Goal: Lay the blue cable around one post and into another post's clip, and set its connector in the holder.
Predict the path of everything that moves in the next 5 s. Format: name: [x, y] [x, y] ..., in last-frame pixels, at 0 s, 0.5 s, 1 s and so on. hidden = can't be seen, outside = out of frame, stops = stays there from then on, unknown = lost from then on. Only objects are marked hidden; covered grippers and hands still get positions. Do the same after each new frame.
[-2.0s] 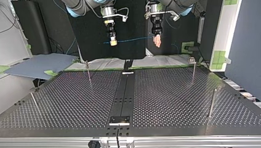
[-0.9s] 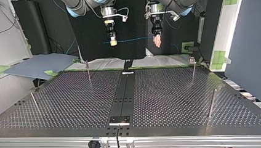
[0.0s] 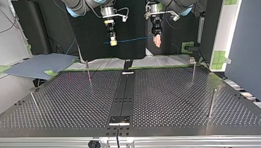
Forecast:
blue cable: [144, 38] [144, 38] [144, 38] [144, 38] [144, 38] [144, 38] [144, 38] [144, 38] [144, 38] [144, 33] [142, 30]
robot's left gripper: [157, 40] [157, 40] [157, 40] [157, 40] [157, 40] [157, 40] [157, 40] [157, 40] [157, 40] [154, 35] [151, 32]
robot's right gripper: [113, 43] [113, 43] [113, 43] [113, 43] [113, 43] [113, 43] [113, 43] [113, 43] [113, 43] [115, 39] [115, 37]

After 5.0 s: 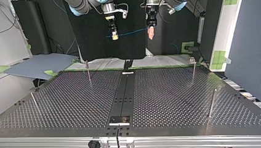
blue cable: [142, 30] [142, 31] [146, 39] [153, 48] [164, 54] [175, 60] [188, 69] [194, 80] [198, 85] [202, 91] [200, 96]
robot's left gripper: [151, 32] [152, 31] [159, 35] [164, 49] [176, 57] [195, 64] [218, 75] [228, 89] [236, 98] [248, 102] [241, 109]
robot's right gripper: [115, 37] [113, 40] [115, 51] [115, 62] [119, 61] [133, 64] [140, 70] [144, 76] [146, 79] [150, 83] [149, 86]

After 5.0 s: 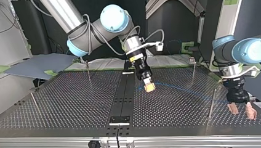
blue cable: [200, 96] [195, 95] [189, 90] [184, 91] [179, 90] [175, 87] [172, 81] [173, 57] [172, 64] [172, 68] [173, 69]
robot's left gripper: [241, 109] [234, 106] [226, 100] stops
robot's right gripper: [149, 86] [143, 86] [135, 75] [120, 73] [103, 72] [90, 63] [87, 49] [82, 43] [74, 44] [68, 52] [73, 55]

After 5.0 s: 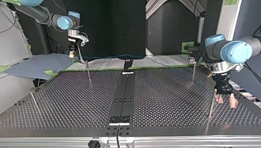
blue cable: [173, 69] [178, 65] [181, 67] [182, 67] stops
robot's left gripper: [225, 99] [219, 95] [213, 93] [222, 88] [245, 89] [247, 84] [228, 78] [224, 75] stops
robot's right gripper: [73, 55] [78, 55] [83, 56] [84, 56] stops

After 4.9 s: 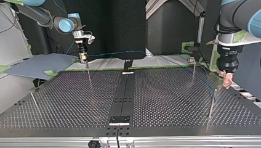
robot's left gripper: [225, 75] [225, 75] [225, 75] [204, 65] [179, 55] [167, 58] [154, 63] [144, 52] [120, 51] [99, 48] [77, 39]
robot's right gripper: [85, 56] [85, 57] [85, 57] [85, 57] [85, 56] [84, 56] [83, 55] [82, 56] [82, 56] [79, 55] [77, 55]

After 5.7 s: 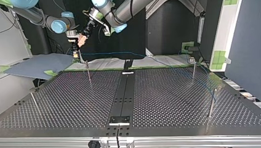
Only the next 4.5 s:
robot's left gripper: [82, 39] [96, 44] [104, 40] [106, 31] [105, 37] [105, 44] [104, 45] [103, 50] [107, 54] [108, 55]

